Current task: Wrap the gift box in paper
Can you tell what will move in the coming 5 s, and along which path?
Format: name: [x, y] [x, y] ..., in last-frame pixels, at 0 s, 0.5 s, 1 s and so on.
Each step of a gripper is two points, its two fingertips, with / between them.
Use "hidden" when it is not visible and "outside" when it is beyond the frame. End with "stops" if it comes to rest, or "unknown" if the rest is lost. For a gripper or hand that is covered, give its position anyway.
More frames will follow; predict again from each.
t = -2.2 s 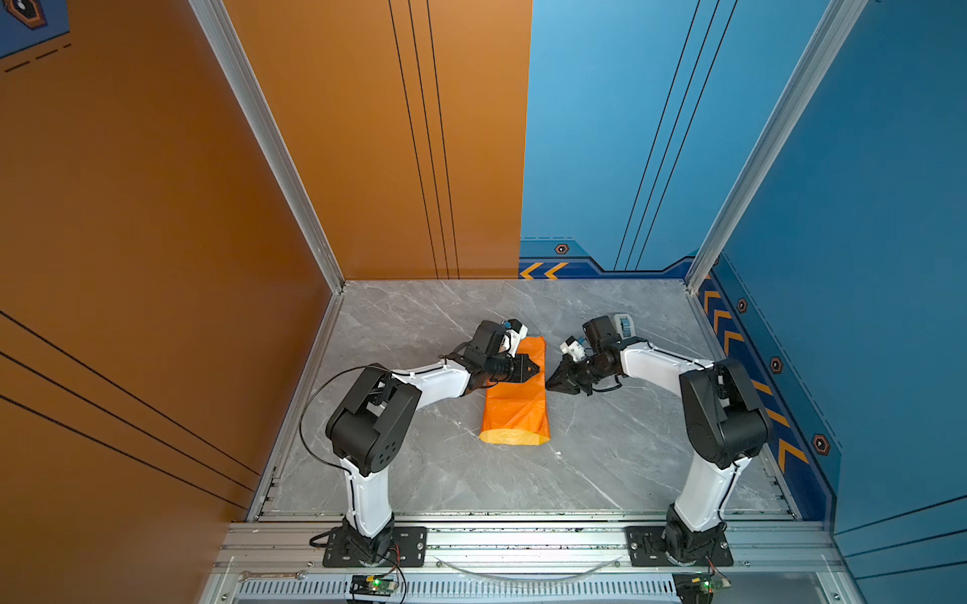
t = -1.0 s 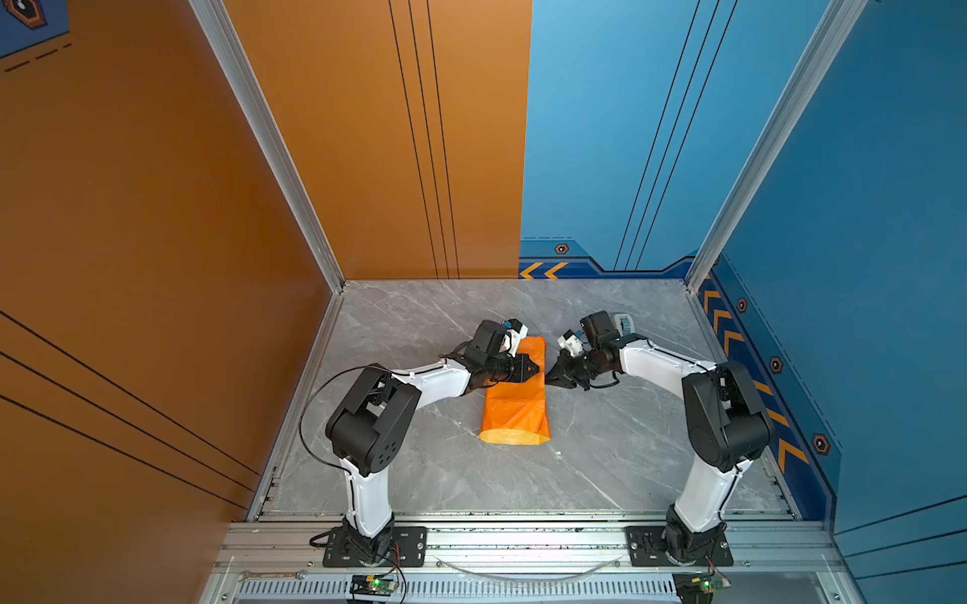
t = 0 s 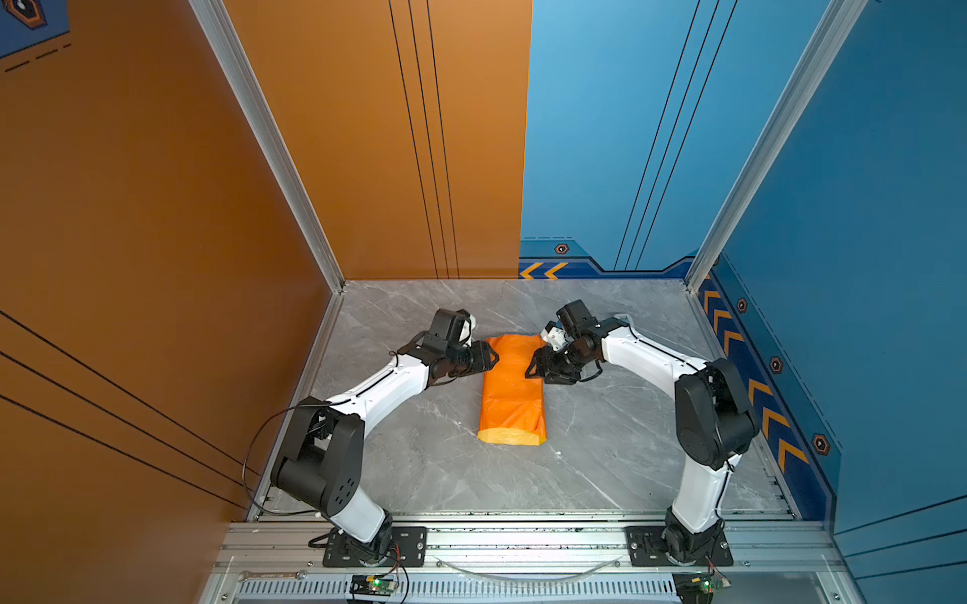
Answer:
robot's left gripper: [484, 361]/[500, 356] [494, 381]/[506, 378] [494, 376]/[507, 372] [494, 379]/[511, 375] [515, 371]/[534, 392] [517, 377]/[531, 403] stops
robot's right gripper: [527, 375]/[545, 380] [535, 372]/[544, 375] [539, 367]/[555, 372] [536, 364]/[553, 370] [569, 384]/[586, 391] [565, 403]/[584, 408] [552, 399]/[571, 397] [548, 402]/[560, 398] [552, 405]/[561, 402] [553, 401]/[559, 400] [553, 392]/[562, 390]

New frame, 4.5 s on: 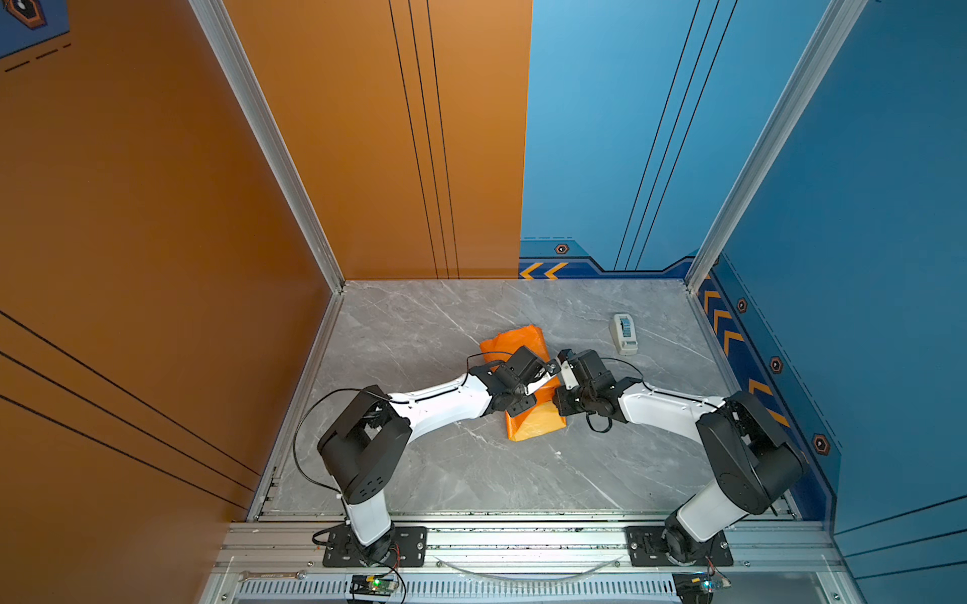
robot's left gripper: [518, 381]/[527, 398] [520, 381]/[529, 397] [522, 381]/[533, 398] [524, 366]/[538, 382] [516, 365]/[528, 376] [517, 369]/[529, 379] [518, 371]/[528, 380] [517, 370]/[528, 380] [519, 367]/[534, 381] [532, 373]/[547, 395] [527, 375]/[537, 390]

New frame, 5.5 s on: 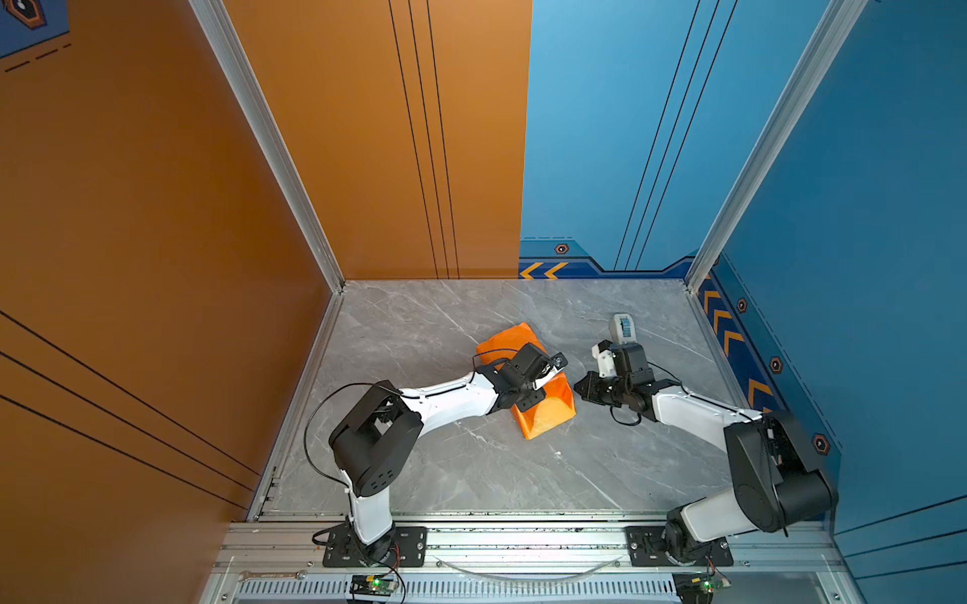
robot's right gripper: [575, 387]/[577, 387] [561, 393]/[563, 394] [550, 392]/[552, 392] [549, 395]/[554, 397] [562, 394]/[565, 396] [548, 400]/[549, 400] [548, 407]/[552, 409] [569, 396]/[571, 397] [551, 402]/[551, 402] [543, 398]/[544, 399] [541, 398]/[548, 402]

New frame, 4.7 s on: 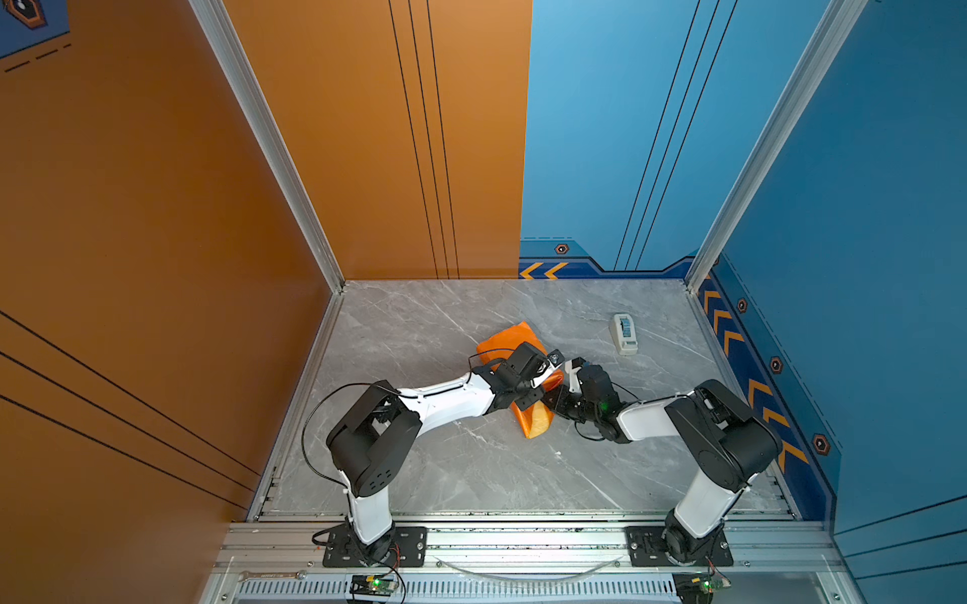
robot's right gripper: [541, 397]/[544, 399] [548, 391]/[556, 395] [563, 404]/[563, 404] [548, 401]/[549, 402] [560, 391]/[561, 392] [569, 382]/[573, 384] [557, 384]/[557, 384] [553, 394]/[554, 394] stops

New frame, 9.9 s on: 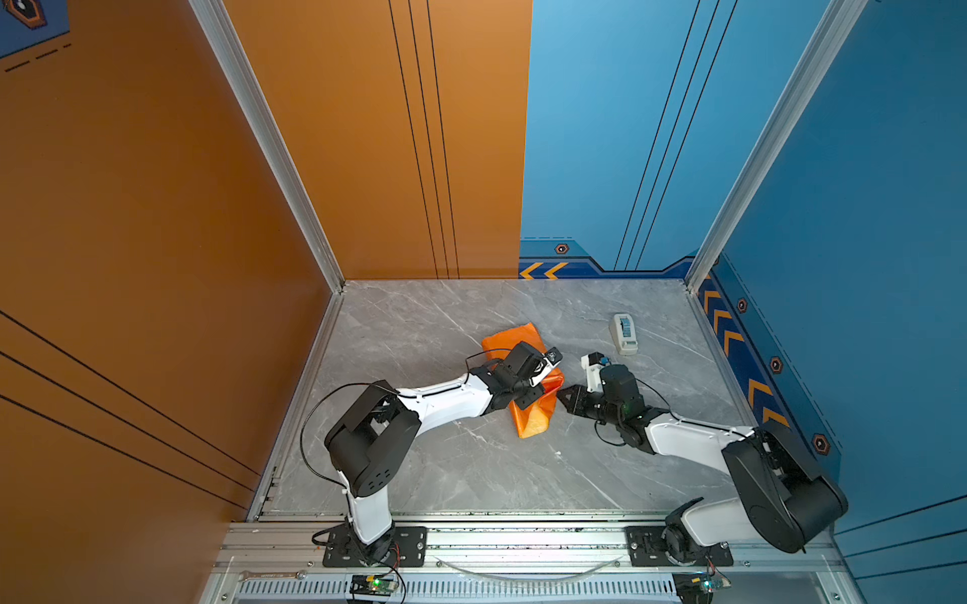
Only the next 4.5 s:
robot's left gripper: [527, 374]/[537, 387] [528, 374]/[538, 387] [528, 374]/[538, 387] [529, 374]/[539, 387] [529, 374]/[539, 387] [529, 374]/[539, 387] [532, 376]/[543, 390] [517, 347]/[534, 359] [491, 385]/[508, 384] [494, 382]/[511, 383]
robot's right gripper: [556, 395]/[559, 396] [549, 407]/[550, 407] [542, 402]/[543, 402] [540, 402]/[542, 403] [539, 407]/[541, 408] [539, 416]/[539, 416] [562, 384]/[575, 386] [549, 368]/[565, 372] [542, 385]/[555, 388] [545, 388]/[560, 392]

